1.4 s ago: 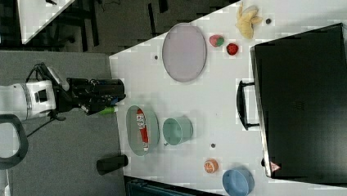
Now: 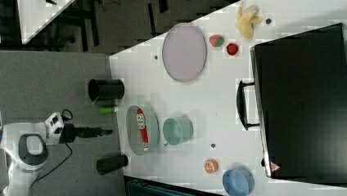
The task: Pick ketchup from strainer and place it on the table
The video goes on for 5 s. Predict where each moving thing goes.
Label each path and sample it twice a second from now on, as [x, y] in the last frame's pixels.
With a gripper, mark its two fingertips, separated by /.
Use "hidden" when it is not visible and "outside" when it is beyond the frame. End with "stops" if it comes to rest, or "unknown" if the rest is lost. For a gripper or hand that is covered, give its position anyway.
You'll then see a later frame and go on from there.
red ketchup bottle: [142, 128] [142, 128] [142, 128] [142, 127] [140, 125] [138, 126] [152, 112] [167, 99] [182, 89] [202, 102] [208, 109]
black robot gripper: [113, 132]/[111, 131] [121, 128]/[119, 127] [139, 134]/[138, 132] [147, 134]/[145, 132] [146, 132]/[144, 130] [146, 133]/[144, 132] [158, 123]/[157, 120] [170, 112]/[170, 108] [184, 105]/[184, 99] [205, 116]/[203, 110] [203, 112]/[195, 104]

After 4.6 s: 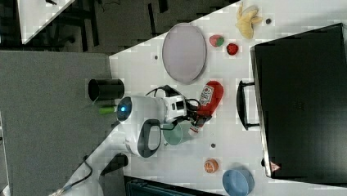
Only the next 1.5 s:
red ketchup bottle: [207, 106] [208, 110] [209, 114] [209, 114]
black robot gripper: [210, 119]/[208, 113] [200, 110]/[190, 101] [179, 105]/[164, 93] [127, 112]/[113, 94]

